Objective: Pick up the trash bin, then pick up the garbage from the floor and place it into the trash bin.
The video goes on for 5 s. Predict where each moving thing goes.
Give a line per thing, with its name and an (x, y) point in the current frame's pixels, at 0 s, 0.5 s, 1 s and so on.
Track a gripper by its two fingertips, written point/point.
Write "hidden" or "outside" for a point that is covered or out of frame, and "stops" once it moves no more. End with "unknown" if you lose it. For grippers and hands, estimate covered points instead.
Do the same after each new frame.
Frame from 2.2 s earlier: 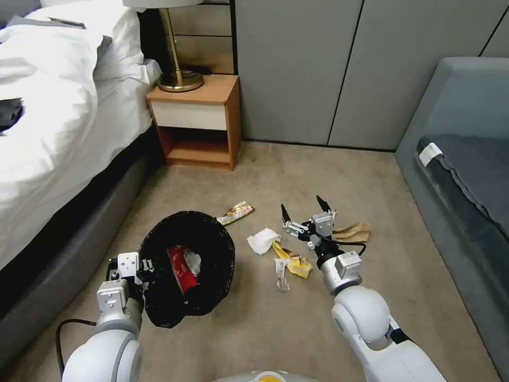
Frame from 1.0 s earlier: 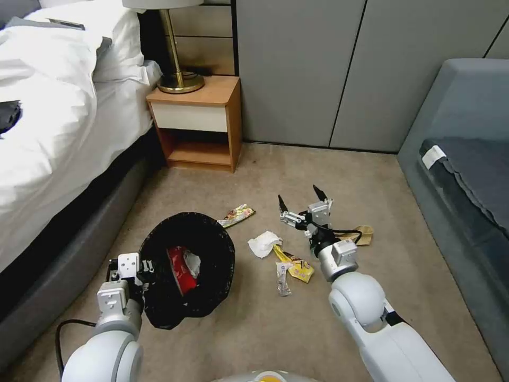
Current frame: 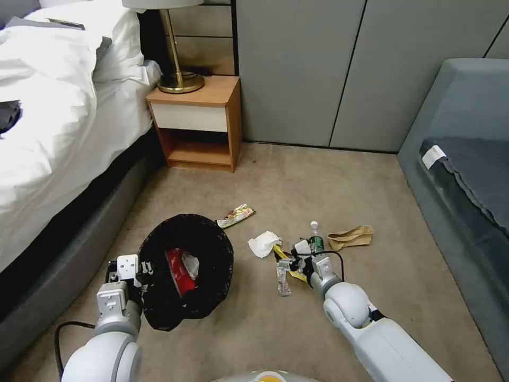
black trash bin: (185, 271) (185, 273) (185, 274) (185, 275) (185, 276) (185, 275) (187, 275) (192, 277) (197, 278) stops
silver and white wrapper: (283, 279) (283, 279) (283, 279) (283, 279) (284, 278) (285, 273) (273, 267) (240, 259) (207, 251) (194, 256) (195, 264)
robot's left gripper: (143, 251)/(143, 251) (143, 253)/(143, 253) (142, 255)/(143, 255) (142, 255)/(142, 255) (142, 257)/(143, 257) (143, 256)/(143, 256) (143, 255)/(144, 255) (148, 257)/(149, 257) (156, 257)/(156, 257) stops
robot's right gripper: (300, 240)/(275, 253) (292, 265)/(267, 275) (286, 268)/(262, 278) (291, 274)/(269, 283) (286, 278)/(273, 284) (284, 278)/(283, 279) (281, 260)/(281, 260) (232, 202)/(232, 202) (190, 249)/(190, 249) (192, 256)/(188, 262) (202, 249)/(184, 275)

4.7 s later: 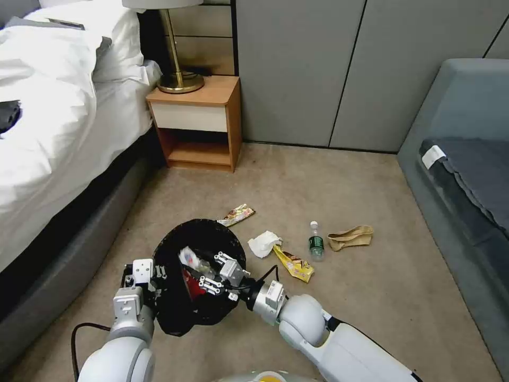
silver and white wrapper: (195, 261) (195, 266) (195, 271) (196, 275) stops
yellow snack bag: (294, 265) (294, 265) (294, 265) (294, 265) (294, 265) (294, 265) (294, 264) (293, 262) (291, 259) (292, 255) (294, 247)
robot's right gripper: (196, 253)/(186, 266) (208, 247)/(185, 280) (219, 214)/(191, 249) (324, 186)/(288, 204) (350, 215)/(314, 225) (319, 227)/(291, 241) (300, 248)/(279, 264) (304, 258)/(286, 274) (306, 256)/(290, 270) (301, 259)/(292, 266) (297, 260)/(297, 260)

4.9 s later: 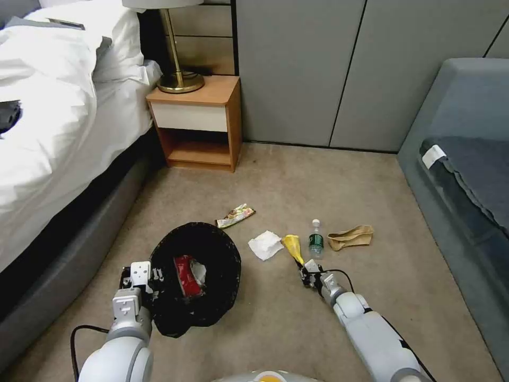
black trash bin: (195, 279) (195, 277) (203, 279) stops
yellow snack bag: (295, 251) (290, 230) (224, 199) (214, 223) (204, 247) (202, 274) (203, 290) stops
robot's left gripper: (153, 258)/(154, 258) (153, 257)/(153, 257) (162, 257)/(162, 257) stops
robot's right gripper: (297, 261)/(297, 261) (292, 244)/(292, 245) (227, 212)/(227, 212) (187, 265)/(186, 265) (203, 270)/(203, 270) (208, 261)/(197, 280) (215, 252)/(194, 289) (277, 178)/(243, 207) (340, 207)/(303, 221) (352, 223)/(317, 234) (357, 221)/(321, 229)

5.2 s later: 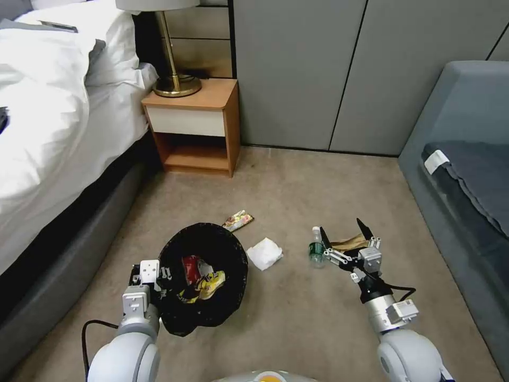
plastic bottle with green label: (317, 247) (318, 256) (320, 264) (321, 267) (321, 267) (321, 265) (323, 262) (322, 256) (302, 232) (240, 230) (226, 248)
crumpled brown paper bag: (352, 246) (356, 255) (359, 263) (361, 267) (361, 267) (369, 258) (381, 245) stops
robot's right gripper: (357, 221)/(322, 229) (359, 221)/(323, 229) (361, 215)/(325, 224) (343, 228)/(313, 234) (329, 264)/(305, 268) (333, 272)/(310, 276) (333, 271)/(314, 274) (329, 268)/(320, 270) (315, 228)/(307, 231) (242, 234)/(235, 244) (225, 259)/(218, 269)

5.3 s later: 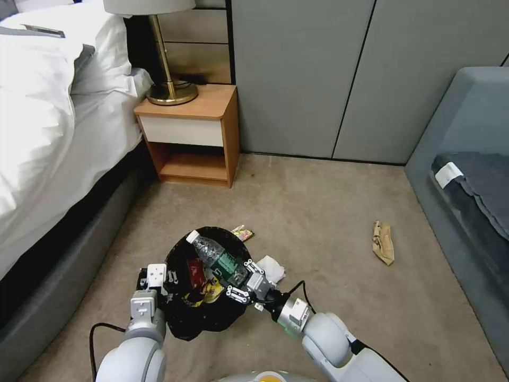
yellow snack bag: (207, 291) (203, 286) (210, 283) (210, 280) (208, 277) stops
plastic bottle with green label: (218, 259) (209, 272) (204, 269) (203, 266) (201, 263) (200, 261) (200, 260) stops
crumpled brown paper bag: (383, 243) (383, 243) (383, 243) (383, 243) (375, 240) (339, 228) (303, 216) (299, 219) (296, 222) (298, 238) (299, 244)
robot's left gripper: (168, 260)/(169, 260) (169, 259)/(169, 259) (169, 258)/(170, 258) (170, 253)/(170, 253) (167, 253)/(168, 253) stops
robot's right gripper: (228, 257)/(215, 275) (235, 251)/(212, 284) (242, 227)/(215, 260) (324, 188)/(285, 203) (325, 217)/(289, 229) (329, 215)/(293, 226) (328, 213)/(292, 223) (330, 204)/(294, 215) (329, 206)/(293, 217) stops

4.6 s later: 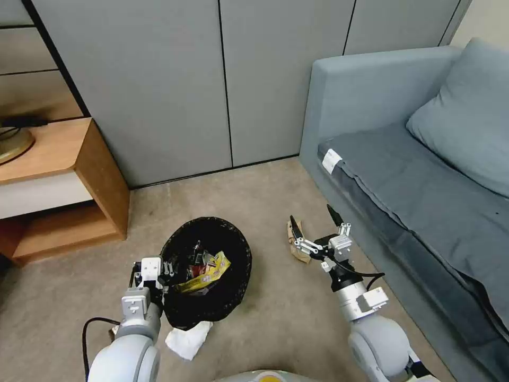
crumpled brown paper bag: (298, 242) (299, 244) (299, 244) (299, 244) (299, 244) (298, 243) (297, 240) (286, 220) (236, 240) (203, 263) (204, 264)
robot's right gripper: (328, 207)/(292, 218) (325, 206)/(291, 219) (315, 221)/(287, 231) (308, 244)/(284, 252) (312, 249)/(290, 255) (305, 245)/(295, 248) (303, 244)/(303, 244) (299, 235)/(299, 235) (235, 236)/(234, 236) (217, 275)/(217, 275) (223, 263)/(215, 279)

